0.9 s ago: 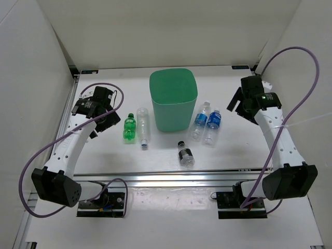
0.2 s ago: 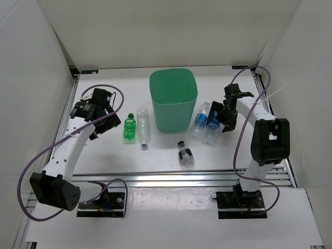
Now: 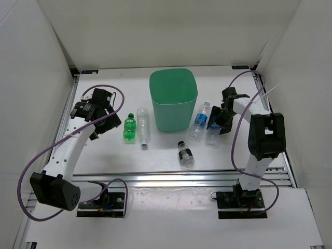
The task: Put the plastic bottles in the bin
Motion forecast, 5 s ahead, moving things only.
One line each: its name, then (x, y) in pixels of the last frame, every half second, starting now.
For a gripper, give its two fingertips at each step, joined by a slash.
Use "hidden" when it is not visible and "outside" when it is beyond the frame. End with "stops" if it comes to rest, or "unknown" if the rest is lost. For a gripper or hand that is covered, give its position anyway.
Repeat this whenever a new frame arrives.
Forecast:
blue-label water bottle: (214, 129) (210, 73) (184, 81) (176, 101) (176, 98) (174, 98) (174, 98) (174, 104) stops
blue-label water bottle: (200, 121) (200, 121) (200, 121) (200, 121) (200, 121) (200, 121) (200, 121) (200, 121) (201, 121) (202, 71) (178, 77)
green plastic bottle: (130, 128) (130, 128) (130, 128) (129, 127) (128, 125) (129, 69) hidden hidden hidden hidden hidden
robot's left gripper: (98, 136)/(115, 126) (99, 135)/(116, 125) (104, 140)/(120, 131) (115, 130)/(131, 123) (123, 132)/(134, 128) (124, 84)/(135, 77) (163, 84)/(181, 79) (117, 84)/(134, 75) (118, 115)/(134, 107) (121, 122)/(136, 115) (124, 121)/(139, 115)
robot's right gripper: (208, 129)/(219, 134) (215, 104)/(225, 109) (171, 71)/(190, 73) (198, 72)/(219, 75) (198, 85)/(218, 86) (200, 88)/(220, 91) (220, 95)/(236, 106) (202, 112)/(215, 122) (196, 120)/(204, 126) (214, 61)/(222, 70) (171, 76)/(188, 80)

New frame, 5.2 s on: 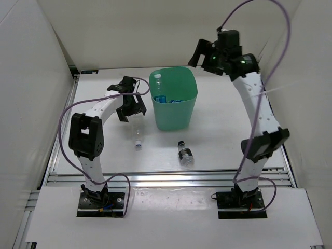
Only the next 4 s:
clear unlabelled bottle: (137, 128) (138, 118) (151, 82) (180, 90) (182, 98) stops
small black-label bottle: (185, 154) (185, 154) (185, 154) (185, 154) (184, 154) (186, 154) (184, 128) (178, 77) (180, 95)
robot's left gripper: (128, 121)/(143, 115) (130, 124)/(140, 121) (145, 64)/(158, 58) (156, 75)/(173, 70) (109, 94)/(127, 85) (108, 124)/(125, 116) (105, 126)/(122, 118) (104, 131)/(121, 123) (92, 138)/(109, 127)
robot's right gripper: (189, 63)/(206, 69) (202, 64)/(220, 70) (205, 79)/(224, 86) (209, 94)/(228, 100) (188, 150)/(205, 147) (177, 158)/(192, 153) (180, 146)/(191, 143) (164, 73)/(183, 71) (204, 81)/(224, 84)

